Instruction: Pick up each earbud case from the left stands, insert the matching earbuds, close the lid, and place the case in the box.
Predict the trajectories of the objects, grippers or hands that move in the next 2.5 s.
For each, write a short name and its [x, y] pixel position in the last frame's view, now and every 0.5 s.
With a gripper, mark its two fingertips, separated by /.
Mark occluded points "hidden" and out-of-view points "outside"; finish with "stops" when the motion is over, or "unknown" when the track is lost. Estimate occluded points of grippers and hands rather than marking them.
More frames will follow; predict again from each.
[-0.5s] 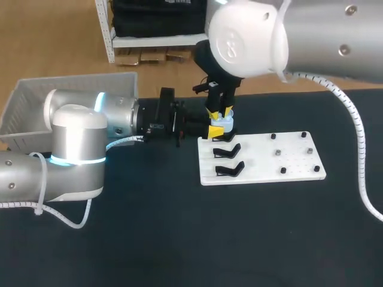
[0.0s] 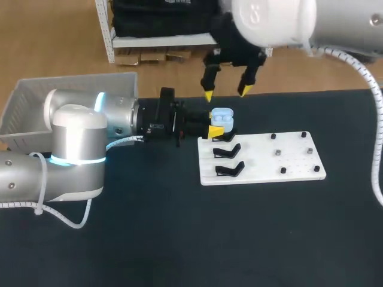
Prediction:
light blue earbud case: [222, 120] [222, 120] [222, 120] [222, 121] [222, 122] [192, 118]
robot's left gripper: [224, 127]/[224, 134] [224, 127]/[224, 134] [224, 127]/[224, 134] [224, 127]/[224, 134] [223, 127]/[223, 134] [199, 124]/[199, 130]
robot's right gripper: [212, 104]/[240, 100] [223, 104]/[257, 106] [228, 112]/[262, 114] [228, 114]/[263, 117] [227, 105]/[261, 108] [253, 85]/[288, 95]

